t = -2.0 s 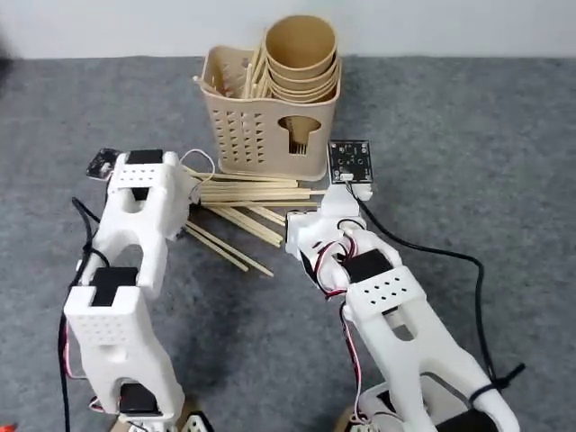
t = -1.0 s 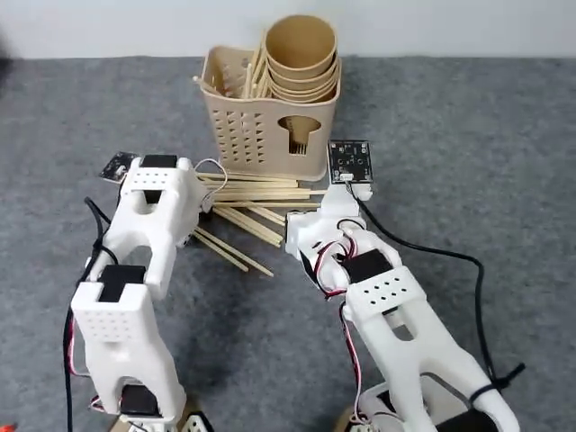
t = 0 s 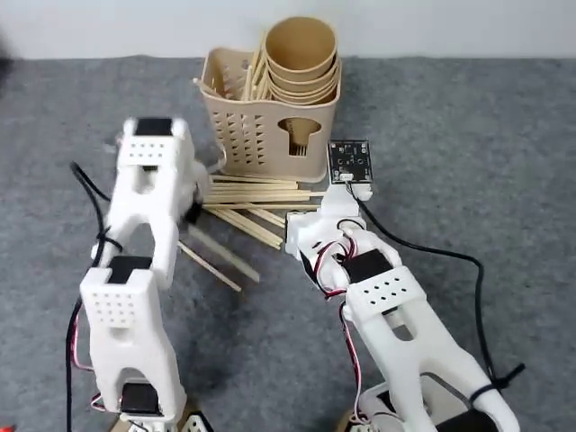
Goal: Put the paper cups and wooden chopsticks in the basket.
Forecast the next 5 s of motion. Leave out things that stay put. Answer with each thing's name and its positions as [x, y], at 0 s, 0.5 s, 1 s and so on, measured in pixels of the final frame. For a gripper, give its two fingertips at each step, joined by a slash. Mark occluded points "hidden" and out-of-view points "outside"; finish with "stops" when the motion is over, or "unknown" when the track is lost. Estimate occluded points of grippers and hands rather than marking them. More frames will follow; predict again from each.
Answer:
wooden chopstick: [199, 234] [187, 128] [179, 142] [183, 139] stops
wooden chopstick: [182, 244] [182, 244] [182, 244] [182, 244] [181, 245] [180, 251] [177, 258] [173, 262] hidden hidden hidden
left gripper: [183, 224]/[189, 220] [159, 100]/[168, 94] [160, 82]/[171, 74] [138, 181]/[156, 169] [142, 219]/[161, 201] [151, 241]/[167, 228] [157, 256]/[169, 248] [149, 213]/[158, 208] [145, 132]/[154, 125] [169, 99]/[180, 92] [194, 65]/[206, 58]

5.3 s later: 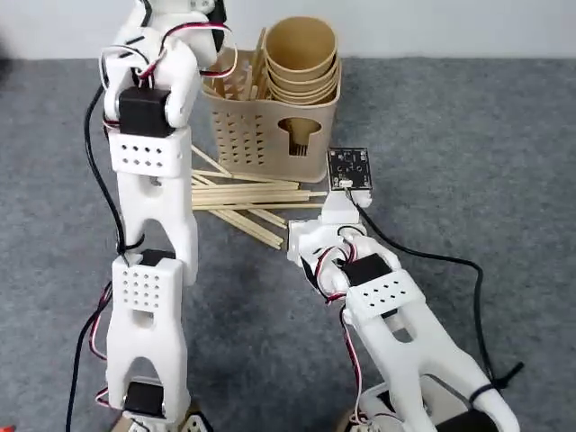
left gripper: [209, 45]/[221, 38] [214, 46]/[243, 23] [219, 47]/[265, 9] [142, 113]/[180, 82] [66, 179]/[94, 154] [5, 238]/[28, 216] [7, 257]/[33, 226] [9, 265]/[35, 229] [12, 279]/[40, 235] [14, 282]/[44, 239] [14, 283]/[45, 239]
right gripper: [305, 230]/[318, 227] [304, 223]/[317, 219] [302, 216]/[317, 212] [278, 217]/[289, 206] [253, 219]/[261, 201] [232, 220]/[237, 197] [228, 222]/[233, 199] [229, 219]/[233, 197] [230, 211]/[234, 193] [234, 214]/[238, 197] [233, 215]/[239, 204]

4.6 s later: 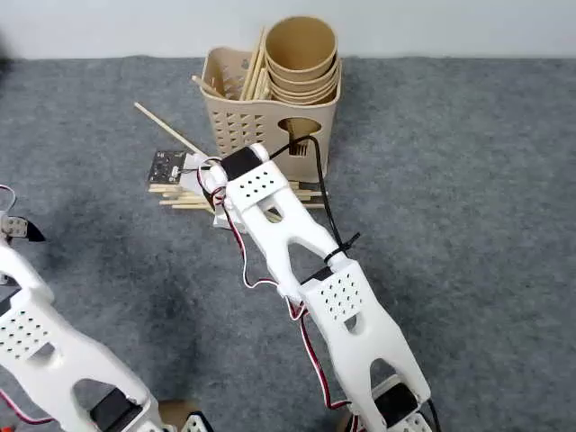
wooden chopstick: [247, 207] [247, 213] [238, 227] [213, 221] [179, 167] [146, 112] [127, 51] hidden hidden hidden hidden
wooden chopstick: [221, 205] [220, 207] hidden [206, 224] stops
wooden chopstick: [218, 212] [215, 212] hidden [202, 233] stops
right gripper: [235, 214]/[239, 198] [231, 219]/[236, 209] [219, 233]/[224, 226] [201, 220]/[207, 213] [168, 165]/[176, 158] [135, 109]/[145, 103] [111, 37]/[123, 32] outside outside [219, 0]/[234, 0] [219, 0]/[238, 0]

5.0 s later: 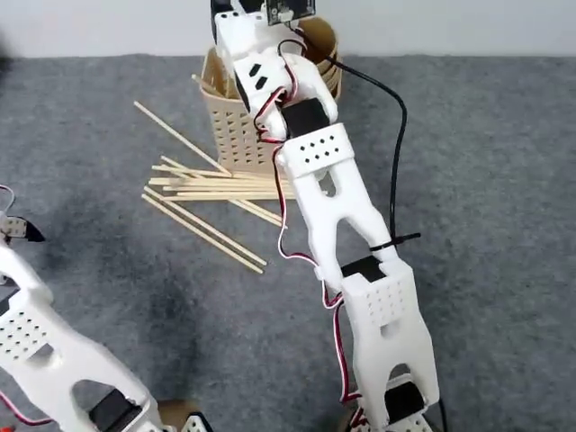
right gripper: [219, 0]/[238, 0] [220, 0]/[240, 0] [223, 9]/[241, 5] [170, 43]/[191, 38] [186, 176]/[200, 164] [198, 229]/[209, 216] [196, 233]/[207, 219] [195, 236]/[206, 222] [199, 235]/[208, 223] [203, 234]/[210, 225] [204, 235]/[210, 228]

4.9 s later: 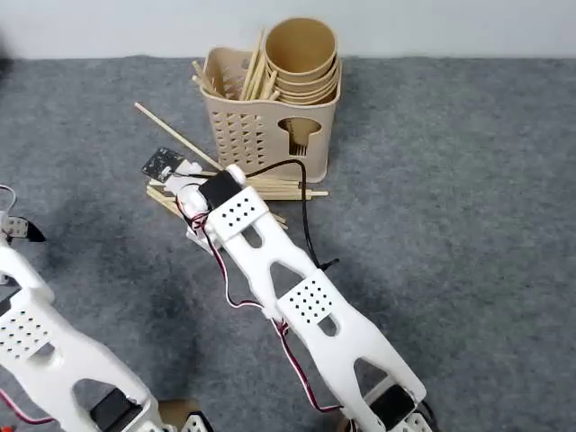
wooden chopstick: [206, 226] [199, 235] [174, 226] [128, 153] hidden hidden [230, 25] [233, 29] [207, 31] [189, 57] [188, 75]
wooden chopstick: [205, 229] [197, 239] [172, 230] [125, 157] hidden hidden [227, 26] [229, 30] [202, 33] [183, 59] [182, 78]
right gripper: [206, 233]/[212, 226] [198, 242]/[203, 235] [176, 236]/[182, 229] [137, 173]/[146, 165] [167, 94]/[178, 90] [197, 16]/[210, 15] [214, 5]/[227, 3] [223, 13]/[237, 10] [194, 15]/[210, 12] [175, 51]/[192, 44] [169, 67]/[187, 58]

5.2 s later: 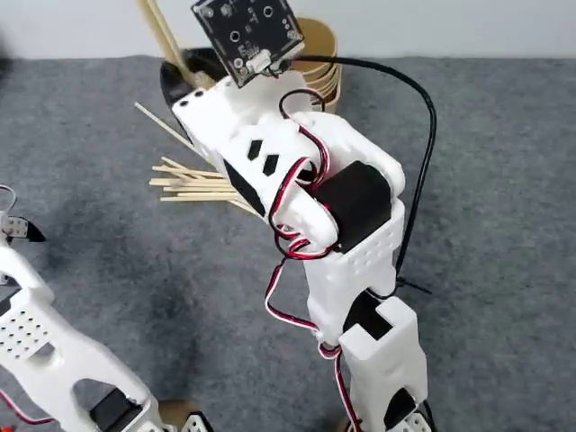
wooden chopstick: [192, 77] hidden hidden hidden [221, 9] [233, 9] [242, 20] [244, 25] [234, 30] [222, 40] [221, 54]
wooden chopstick: [185, 79] hidden hidden hidden [219, 10] [230, 10] [238, 21] [239, 26] [230, 31] [218, 41] [220, 56]
right gripper: [168, 63]/[186, 52] outside outside outside [212, 0]/[226, 0] [224, 0]/[238, 0] [230, 6]/[245, 5] [233, 11]/[247, 10] [223, 17]/[237, 15] [211, 26]/[227, 23] [212, 38]/[232, 33]

